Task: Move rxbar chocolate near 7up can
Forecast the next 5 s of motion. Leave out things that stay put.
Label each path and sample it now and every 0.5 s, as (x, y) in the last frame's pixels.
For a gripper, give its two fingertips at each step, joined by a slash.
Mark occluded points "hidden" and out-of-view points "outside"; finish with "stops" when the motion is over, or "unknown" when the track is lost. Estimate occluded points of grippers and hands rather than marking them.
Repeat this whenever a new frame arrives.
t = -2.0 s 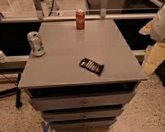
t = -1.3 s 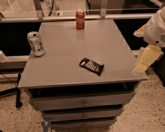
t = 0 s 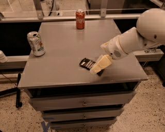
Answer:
black rxbar chocolate bar: (92, 66) (92, 66) (92, 66) (92, 66) (92, 66) (86, 61) (81, 56) (69, 49) (65, 49) (64, 51) (63, 54)
robot gripper: (92, 72)/(101, 46) (89, 75)/(99, 49) (89, 75)/(97, 54) (90, 68)/(93, 59) (92, 62)/(92, 60) (86, 57)/(86, 55) (81, 52)/(81, 51) (69, 44)/(68, 42) (62, 44)/(61, 42) (58, 46)/(57, 45) (53, 49)/(53, 47)

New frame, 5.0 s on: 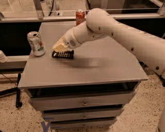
black rxbar chocolate bar: (63, 54) (64, 52) (71, 48) (76, 45) (76, 46) (76, 46) (76, 46) (71, 47) (69, 46) (66, 46) (57, 48)
robot gripper: (53, 49)/(53, 47) (59, 56)/(60, 49) (65, 62)/(70, 44) (69, 62)/(78, 39) (72, 59)/(81, 37) (72, 60)/(80, 39) (71, 59)/(78, 41) (72, 54)/(75, 45) (73, 47)/(73, 45) (69, 44)/(69, 43) (60, 45)/(60, 44)

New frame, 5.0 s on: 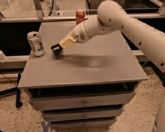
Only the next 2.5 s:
black rxbar chocolate bar: (57, 48) (49, 52) (46, 54) (46, 55) (48, 56) (48, 56)
robot gripper: (60, 45)/(60, 44) (52, 49)/(52, 47) (48, 52)/(48, 51) (48, 56)/(50, 50) (50, 63)/(56, 45) (74, 61)/(81, 40)

